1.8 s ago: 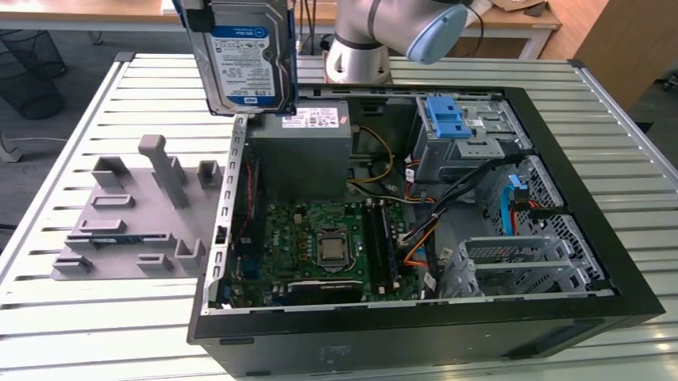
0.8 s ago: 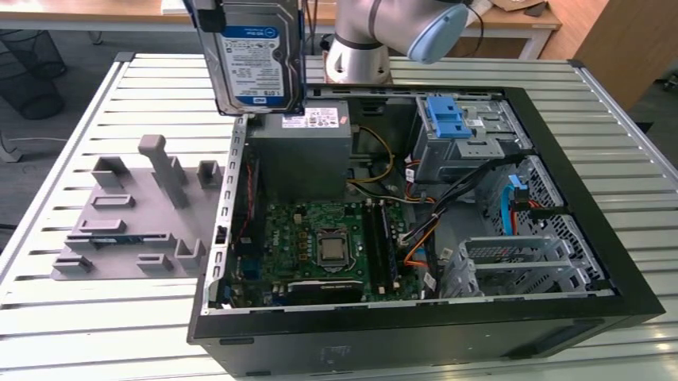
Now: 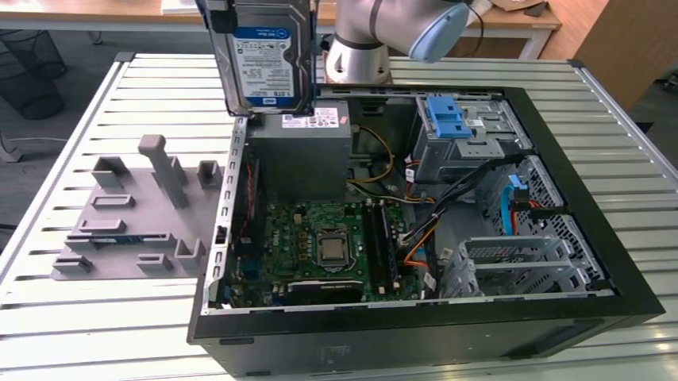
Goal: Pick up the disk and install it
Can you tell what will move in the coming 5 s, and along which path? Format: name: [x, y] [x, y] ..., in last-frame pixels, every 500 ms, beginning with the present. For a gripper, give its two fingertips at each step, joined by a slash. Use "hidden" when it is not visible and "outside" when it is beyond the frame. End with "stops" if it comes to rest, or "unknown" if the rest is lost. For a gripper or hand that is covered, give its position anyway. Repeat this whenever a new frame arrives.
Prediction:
hard disk in blue caddy: [264, 53] [269, 54] [274, 54] [279, 55] [285, 55] [289, 55] [292, 55] stops
gripper: [228, 21]/[224, 34] [229, 23]/[225, 37] [236, 24]/[232, 37] [244, 24]/[240, 37] [249, 24]/[246, 37] [252, 24]/[249, 37] [255, 24]/[252, 37] [257, 24]/[254, 37] stops

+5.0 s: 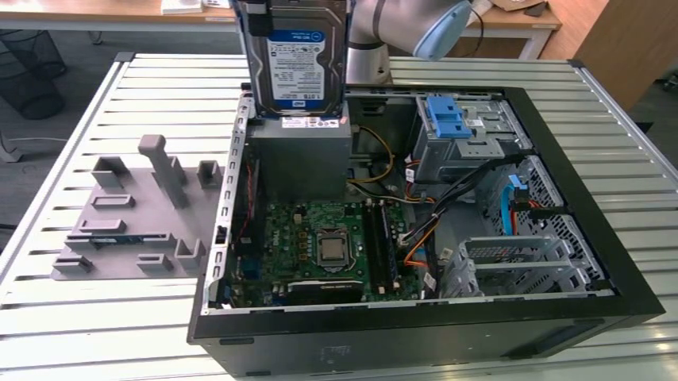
hard disk in blue caddy: [297, 55] [298, 56] [300, 56] [303, 57] [306, 57] [308, 58] [311, 61] [315, 61] [321, 61] [328, 61] [335, 64]
gripper: [262, 24]/[259, 37] [263, 24]/[260, 37] [264, 24]/[261, 37] [265, 24]/[263, 37] [270, 24]/[268, 37] [272, 26]/[270, 39] [276, 28]/[274, 42] [280, 28]/[279, 42] [283, 28]/[281, 42] [289, 28]/[288, 42] [309, 28]/[308, 42]

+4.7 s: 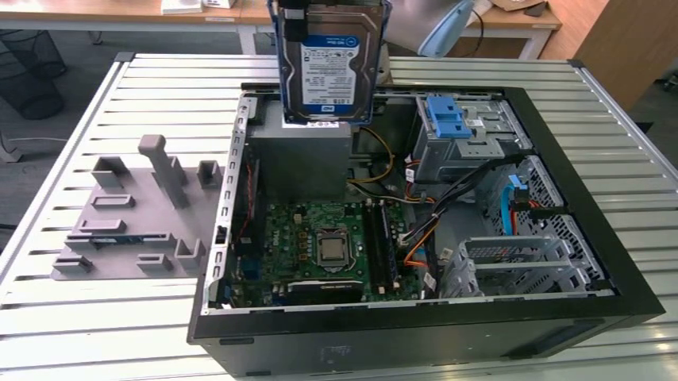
hard disk in blue caddy: [331, 61] [338, 66] [345, 70] [352, 74] [360, 79] stops
gripper: [297, 28]/[296, 42] [314, 28]/[314, 42] [315, 29]/[315, 43] [316, 40]/[316, 55] [323, 47]/[324, 62] stops

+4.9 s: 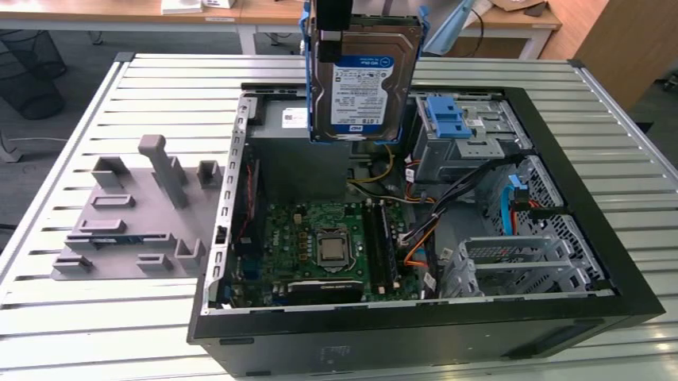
hard disk in blue caddy: [362, 79] [363, 83] [364, 86] [364, 89] [364, 89] [365, 91] [367, 97] [368, 106] [370, 113] stops
gripper: [326, 47]/[326, 62] [326, 50]/[326, 65] [326, 53]/[327, 69] [327, 56]/[327, 72] [327, 56]/[327, 72] [327, 57]/[327, 73] [327, 63]/[328, 79] [328, 71]/[329, 89] [329, 79]/[330, 98] stops

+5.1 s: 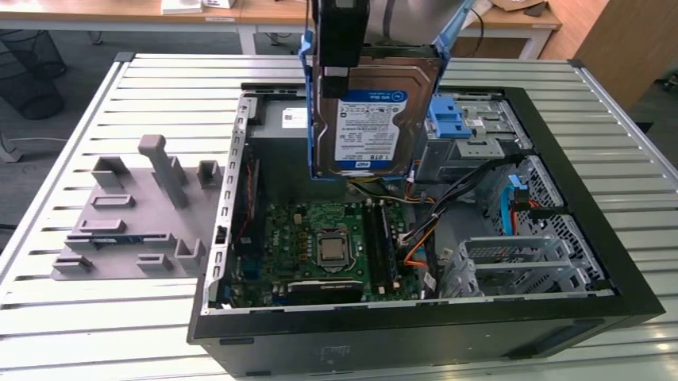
hard disk in blue caddy: [372, 113] [376, 123] [381, 133] [391, 139] [409, 140] [413, 140] [413, 140] [413, 141] [416, 149] [425, 158] [440, 166]
gripper: [330, 80]/[331, 99] [331, 92]/[332, 112] [332, 102]/[334, 123] [345, 103]/[346, 125] [364, 103]/[367, 125] [367, 104]/[371, 125] [367, 104]/[371, 125] [368, 104]/[371, 126] [369, 111]/[372, 133] [372, 124]/[375, 148] [388, 130]/[393, 155]

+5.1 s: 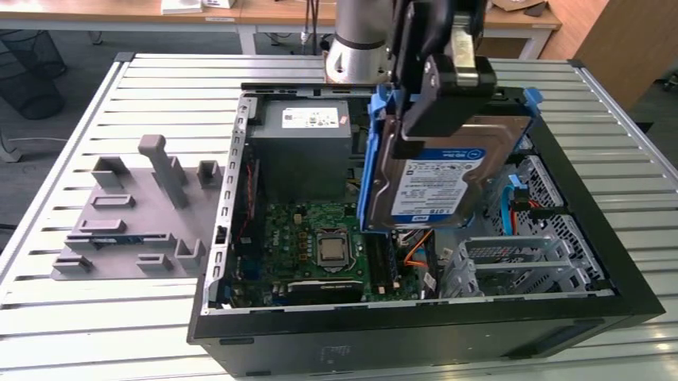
hard disk in blue caddy: [443, 167] [448, 168] [453, 168] [459, 169] [464, 169] [475, 173] [488, 178] [502, 183] [516, 187] stops
gripper: [394, 130]/[399, 155] [413, 131]/[420, 156] [418, 131]/[424, 156] [418, 131]/[425, 156] [418, 132]/[425, 157] [420, 136]/[426, 162] [436, 142]/[444, 168] [458, 145]/[467, 172] [472, 150]/[483, 176] stops

